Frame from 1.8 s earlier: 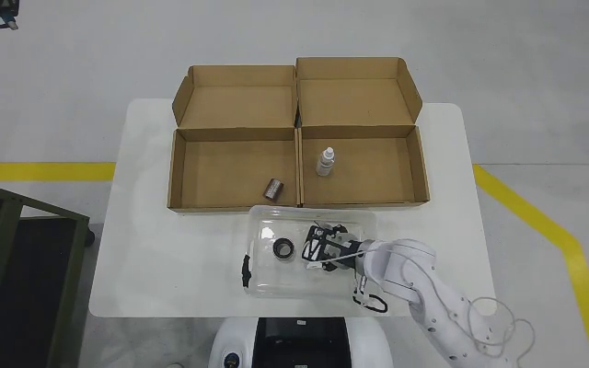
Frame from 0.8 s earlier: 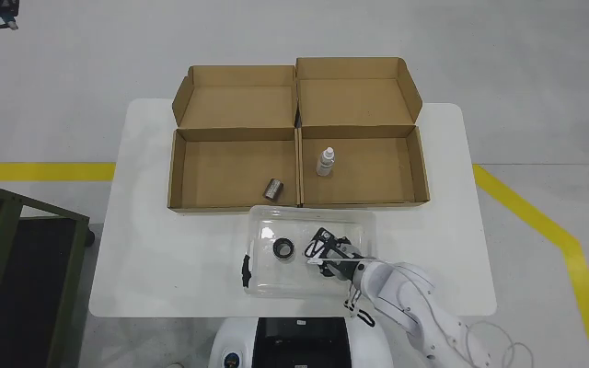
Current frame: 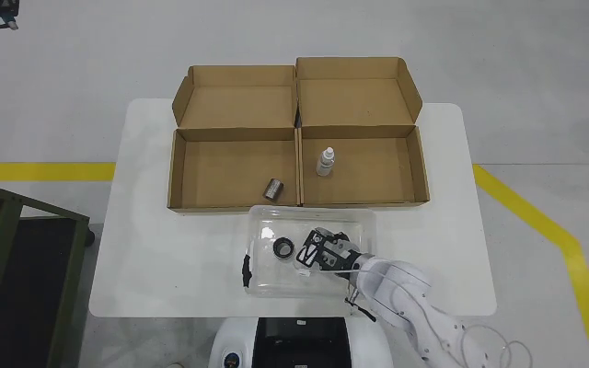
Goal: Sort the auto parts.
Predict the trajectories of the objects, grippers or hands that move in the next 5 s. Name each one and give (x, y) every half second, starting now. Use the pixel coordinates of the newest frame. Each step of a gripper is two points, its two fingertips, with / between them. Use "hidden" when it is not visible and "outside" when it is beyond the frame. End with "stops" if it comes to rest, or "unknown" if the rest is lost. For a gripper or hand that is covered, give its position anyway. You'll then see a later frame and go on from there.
small yellowish fuel filter: hidden hidden hidden hidden hidden hidden hidden hidden hidden (305, 237) (305, 217)
robot's right gripper: (309, 251)/(320, 231) (305, 253)/(315, 231) (305, 255)/(321, 229) (309, 248)/(323, 231) (311, 244)/(315, 237) (311, 237)/(315, 230) (309, 249)/(322, 227) (309, 255)/(320, 236) (311, 245)/(315, 239) (297, 240)/(302, 232) (296, 219)/(301, 211)

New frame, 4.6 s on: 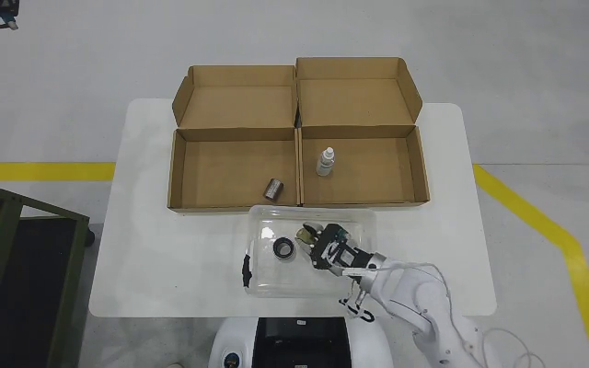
small yellowish fuel filter: (305, 237) (312, 212) (344, 188) (355, 177) (364, 168) hidden hidden hidden hidden (341, 181) (341, 181)
robot's right gripper: (296, 237)/(301, 229) (300, 211)/(305, 203) (342, 183)/(345, 174) (370, 166)/(371, 159) (359, 158)/(362, 152) (343, 162)/(349, 158) (346, 164)/(352, 160) (333, 176)/(348, 166) (328, 179)/(355, 157) (298, 222)/(332, 171) (270, 261)/(288, 208)

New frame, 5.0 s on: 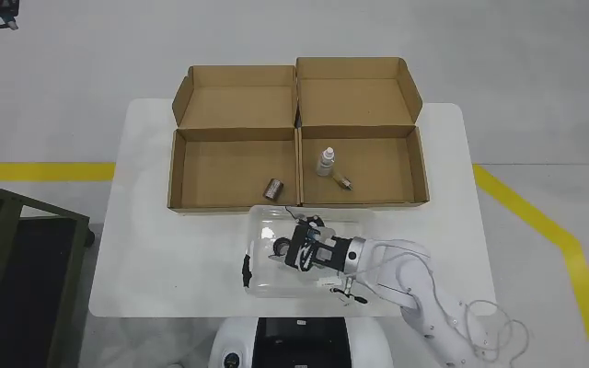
large dark metal cylinder: (283, 248) (284, 248) (284, 245) (283, 241) (279, 235) (272, 218) (286, 190) (332, 165) (357, 159) (317, 174) (274, 177)
robot's right gripper: (270, 261)/(288, 208) (276, 270)/(290, 220) (275, 262)/(286, 226) (274, 255)/(282, 230) (270, 247)/(281, 220) (257, 233)/(271, 204) (268, 193)/(284, 167) (327, 169)/(339, 146) (362, 166)/(371, 143) (308, 181)/(322, 162) (261, 181)/(279, 161)

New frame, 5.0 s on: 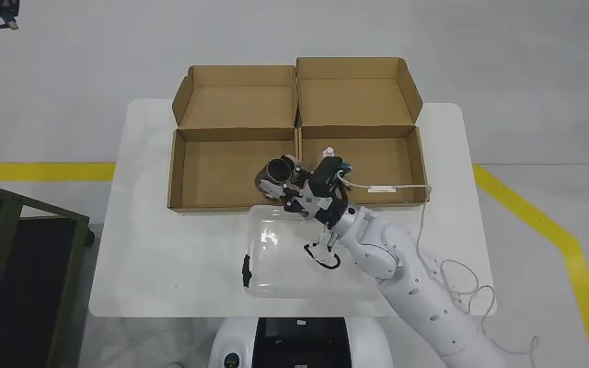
large dark metal cylinder: (274, 177) (257, 170) (247, 174) (247, 182) (248, 186) stops
robot's right gripper: (261, 181)/(279, 161) (242, 177)/(260, 157) (234, 181)/(249, 161) (233, 188)/(247, 168) (227, 198)/(254, 160) (216, 195)/(253, 139) (277, 193)/(324, 137) (359, 198)/(416, 167) (396, 211)/(458, 190) stops

